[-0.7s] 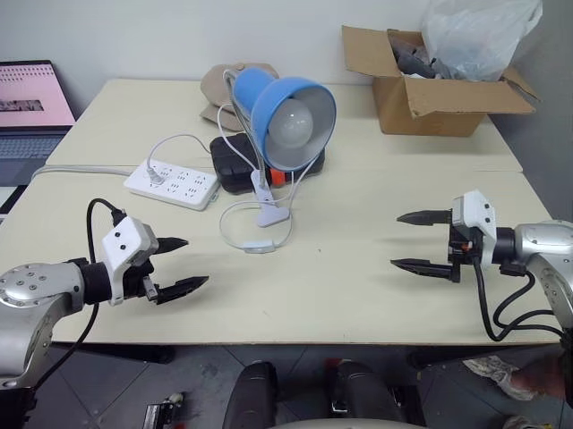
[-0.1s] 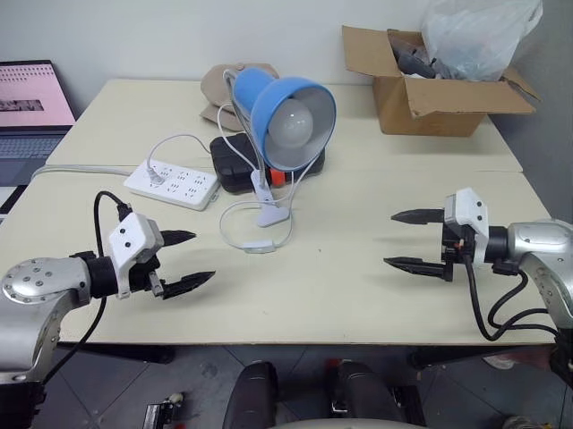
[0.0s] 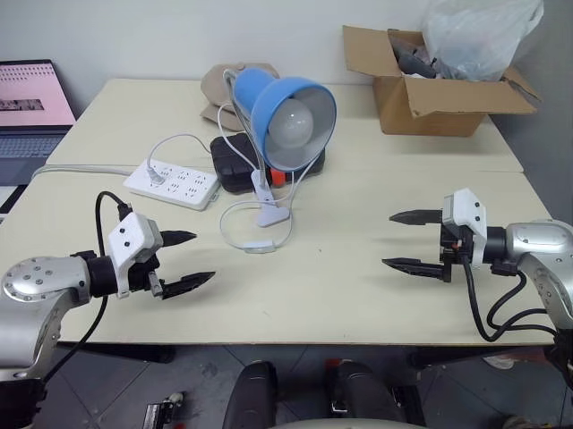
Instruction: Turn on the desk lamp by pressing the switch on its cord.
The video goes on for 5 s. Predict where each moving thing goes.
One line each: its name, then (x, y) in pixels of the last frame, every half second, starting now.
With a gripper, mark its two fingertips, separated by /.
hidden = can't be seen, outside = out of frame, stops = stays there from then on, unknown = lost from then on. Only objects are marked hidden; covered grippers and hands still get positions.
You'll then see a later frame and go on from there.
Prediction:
white inline cord switch: (259, 247) (259, 247) (259, 247) (260, 246) (275, 249) (289, 252) (295, 253) stops
left gripper: (198, 235)/(217, 272) (217, 237)/(231, 267) (237, 238)/(245, 261) (252, 241)/(255, 254) (267, 244)/(269, 256) (281, 247)/(283, 259) (286, 247)/(288, 260) stops
right gripper: (389, 218)/(381, 260) (380, 223)/(371, 265) (371, 227)/(360, 269) (364, 231)/(352, 273) (339, 231)/(328, 273) (313, 231)/(304, 273) (300, 234)/(292, 275) (300, 237)/(294, 268) (299, 246)/(296, 262) (298, 243)/(294, 264) (314, 233)/(307, 270)

